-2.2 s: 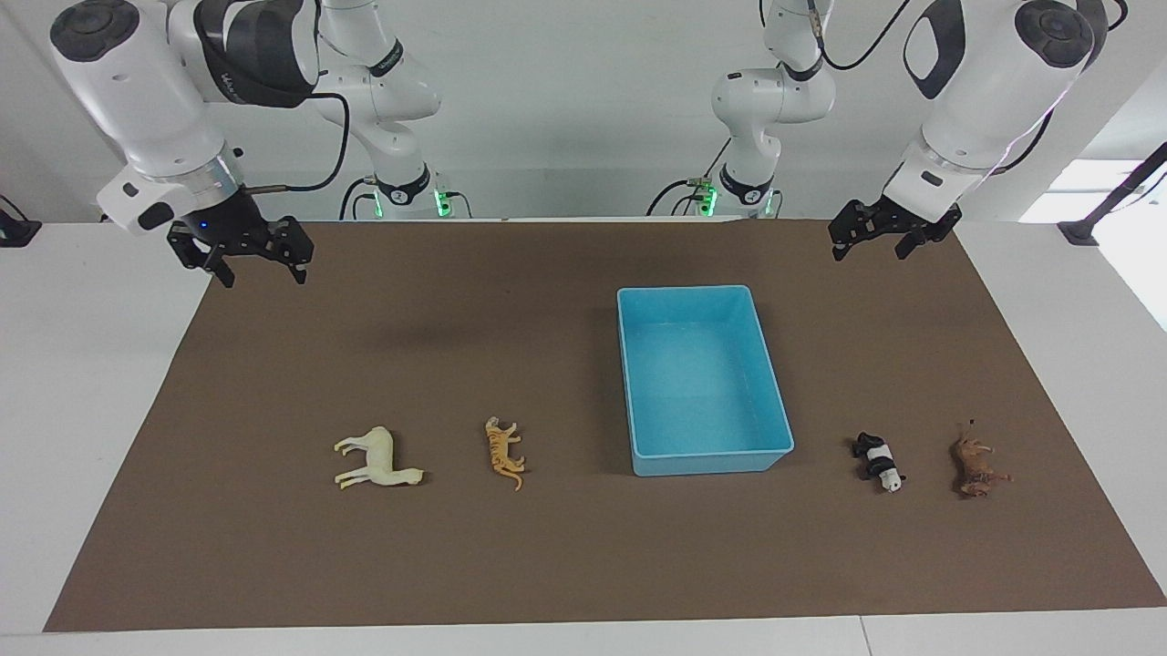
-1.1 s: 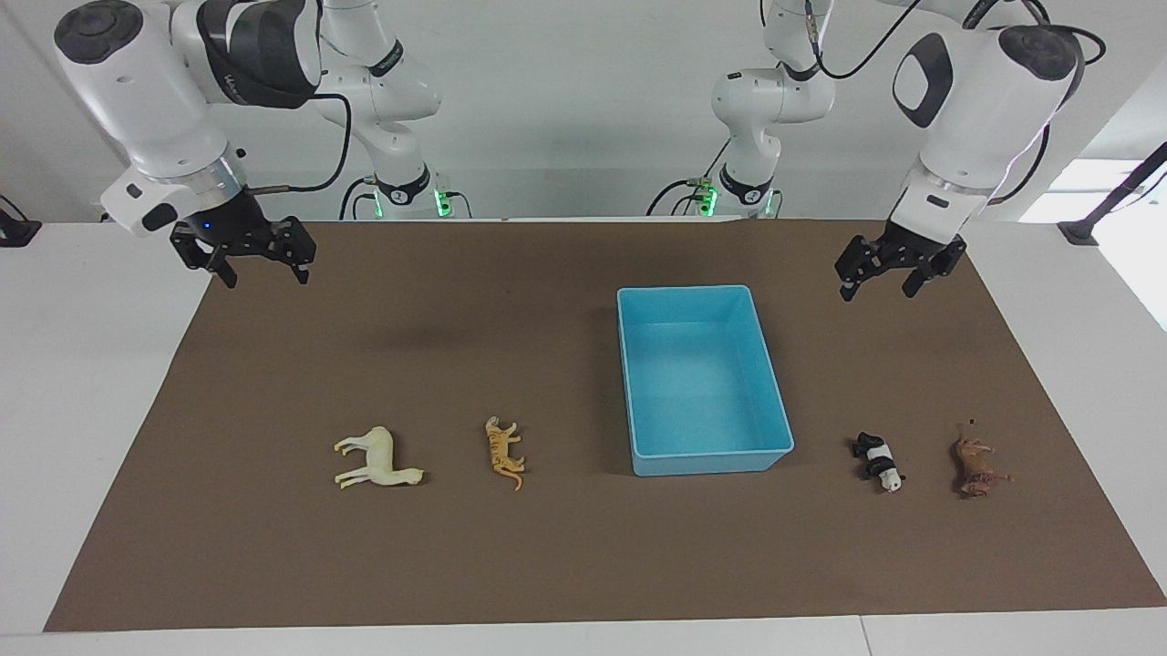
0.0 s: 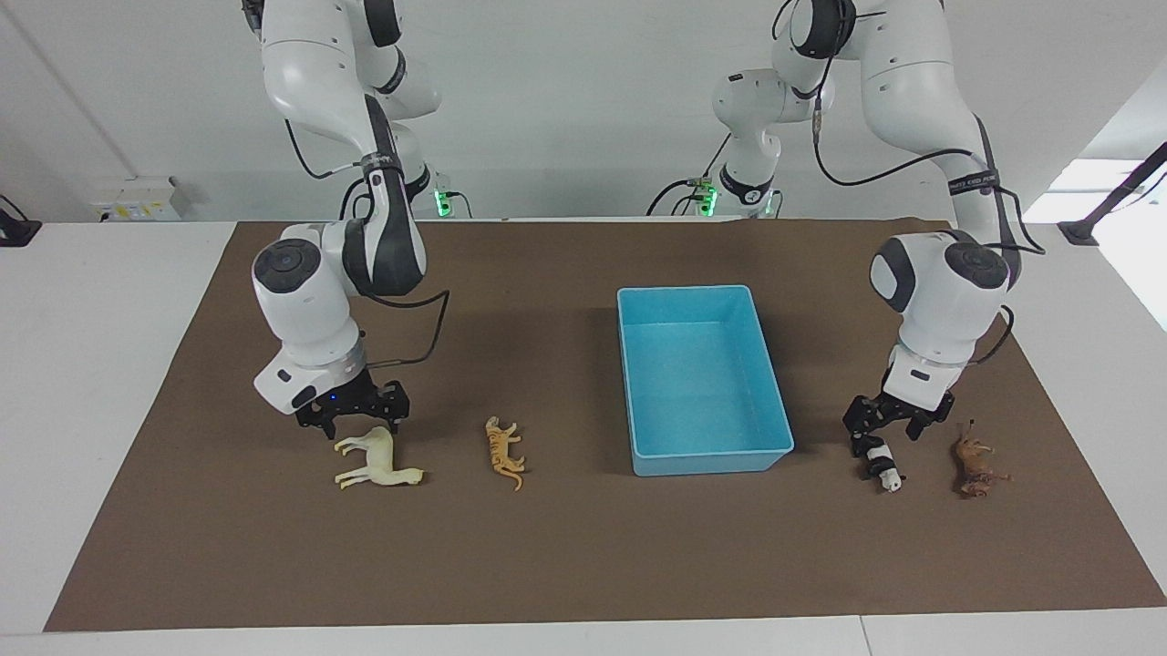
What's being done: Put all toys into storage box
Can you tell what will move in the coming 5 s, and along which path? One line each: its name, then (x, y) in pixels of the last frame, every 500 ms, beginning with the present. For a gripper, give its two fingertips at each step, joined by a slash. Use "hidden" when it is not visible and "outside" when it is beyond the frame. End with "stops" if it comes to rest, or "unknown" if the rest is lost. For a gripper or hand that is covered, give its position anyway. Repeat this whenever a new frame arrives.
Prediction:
cream toy horse: (377, 459) (377, 459) (377, 462) (379, 467) (374, 446) (367, 418) (481, 357) (615, 328) (667, 348) (682, 369) (686, 372)
black and white toy panda: (879, 461) (879, 461) (880, 462) (891, 460) (799, 422) (683, 375) (649, 355) (642, 350) stops
robot's left gripper: (853, 460)/(903, 453) (850, 465)/(899, 458) (858, 465)/(887, 461) (873, 456)/(900, 450) (795, 390)/(822, 381) (669, 357)/(703, 348) (722, 360)/(772, 346) (892, 387)/(948, 376) (959, 440)/(1014, 430) (968, 468)/(1022, 460) (955, 467)/(1008, 460)
robot's right gripper: (337, 448)/(394, 441) (340, 458)/(396, 449) (346, 461)/(401, 451) (358, 471)/(398, 464) (360, 468)/(385, 463) (354, 419)/(383, 415) (484, 349)/(512, 349) (607, 312)/(633, 311) (661, 365)/(683, 365) (628, 339)/(681, 350) (511, 389)/(572, 393)

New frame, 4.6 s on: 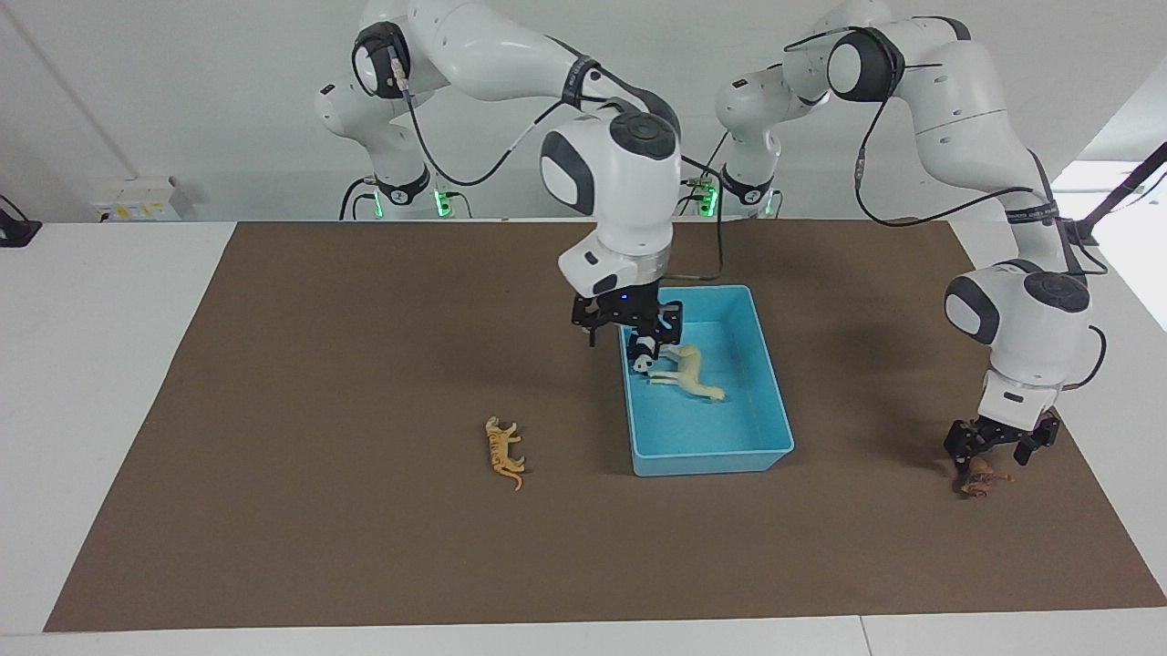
orange toy tiger: (505, 452) (505, 452) (505, 452) (505, 452) (502, 452) (496, 436) (504, 403) (633, 341) (692, 342) (688, 371) (687, 372)
brown toy lion: (975, 466) (975, 466) (974, 470) (971, 469) (947, 439) (747, 405) (658, 400) stops
robot's left gripper: (965, 469)/(1020, 461) (950, 466)/(1002, 459) (952, 470)/(983, 466) (951, 463)/(971, 460) (878, 399)/(896, 392) (710, 374)/(735, 363) (776, 344)/(823, 323) (835, 294)/(889, 285) (829, 265)/(883, 260) (835, 268)/(890, 265) (836, 280)/(893, 277)
robot's right gripper: (598, 343)/(655, 356) (493, 409)/(552, 409) (468, 444)/(521, 436) (473, 446)/(522, 438) (484, 445)/(515, 440) (479, 425)/(514, 420) (481, 382)/(519, 379) (637, 312)/(674, 308) (671, 347)/(704, 343) (640, 332)/(695, 332) (453, 321)/(524, 319)

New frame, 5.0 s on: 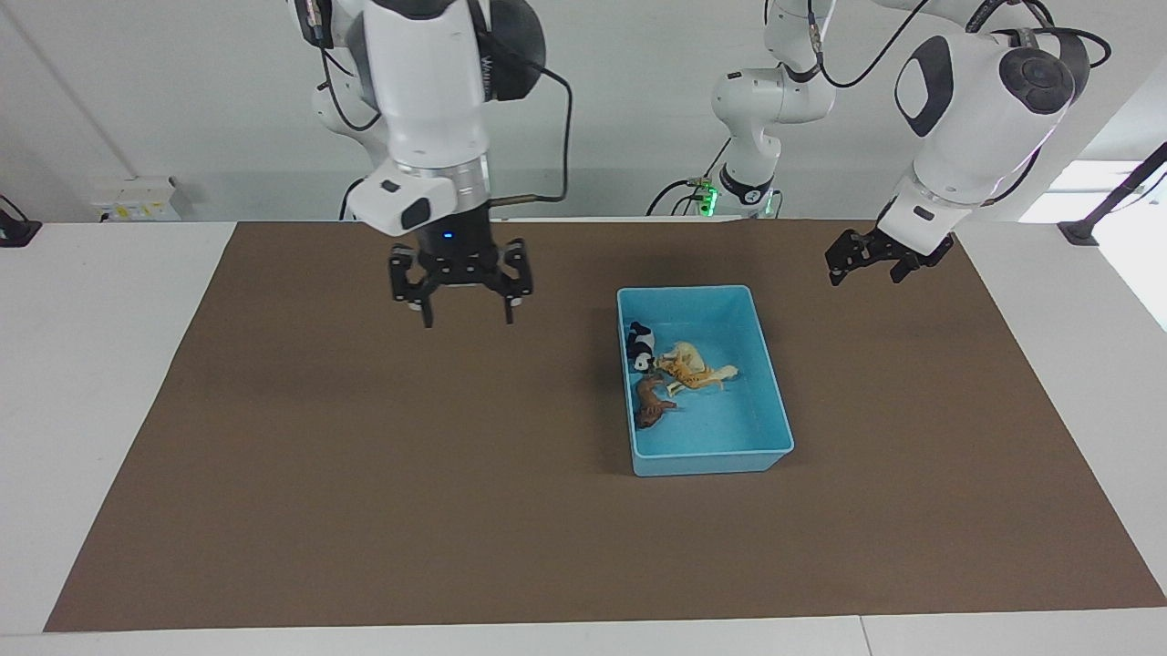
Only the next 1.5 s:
robot's right gripper: (433, 323)/(506, 320) (213, 334)/(292, 331) (217, 269)/(288, 266) (232, 269)/(298, 268)

